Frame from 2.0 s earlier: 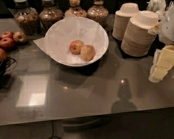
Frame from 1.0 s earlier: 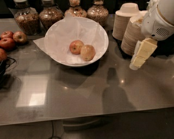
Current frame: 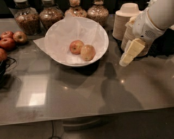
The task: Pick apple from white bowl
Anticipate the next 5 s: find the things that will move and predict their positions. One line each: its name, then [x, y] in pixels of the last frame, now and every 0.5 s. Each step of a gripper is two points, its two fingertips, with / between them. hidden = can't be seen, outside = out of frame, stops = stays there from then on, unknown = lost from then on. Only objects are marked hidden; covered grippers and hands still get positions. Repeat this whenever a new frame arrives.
robot gripper with yellow fingers: [122, 64]/[126, 25] [112, 61]/[116, 24] [103, 56]/[105, 25] [97, 54]/[98, 25] [92, 55]/[93, 26] [90, 57]/[91, 30] [89, 59]/[89, 36] [87, 60]/[88, 39] [86, 61]/[88, 41] [86, 61]/[88, 43] [86, 61]/[88, 45]

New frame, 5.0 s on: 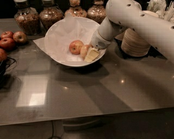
large red-yellow apple: [88, 52] [88, 52] [88, 51] [88, 51] [88, 51] [84, 48] [70, 54] stops
robot gripper with yellow fingers: [86, 61]/[88, 45] [87, 59]/[88, 46] [88, 59]/[88, 46] [88, 59]/[88, 46] [87, 59]/[89, 45] [90, 54]/[92, 35] [88, 56]/[92, 24] [84, 52]/[86, 20] [77, 49]/[77, 21] [77, 53]/[75, 29] [78, 58]/[76, 33]

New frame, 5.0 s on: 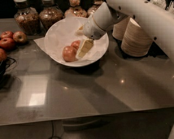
large red-yellow apple: [70, 54] [70, 54] [70, 54] [70, 54] [70, 54] [70, 54] [70, 54] [70, 54] [70, 54] [74, 51] [80, 44]
robot gripper with yellow fingers: [78, 58]/[76, 33] [76, 59]/[73, 38] [74, 60]/[70, 41] [71, 62]/[66, 43] [70, 62]/[66, 45] [71, 62]/[67, 46] [70, 62]/[67, 47] [70, 62]/[67, 47] [70, 62]/[67, 47] [74, 59]/[71, 43] [79, 53]/[77, 35]

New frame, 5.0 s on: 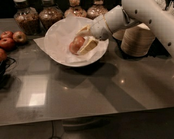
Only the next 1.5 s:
large red-yellow apple: [80, 44] [85, 36] [86, 36] [87, 39]
robot gripper with yellow fingers: [79, 53]/[77, 35] [85, 46]/[81, 26] [87, 46]/[82, 26] [87, 49]/[82, 28]

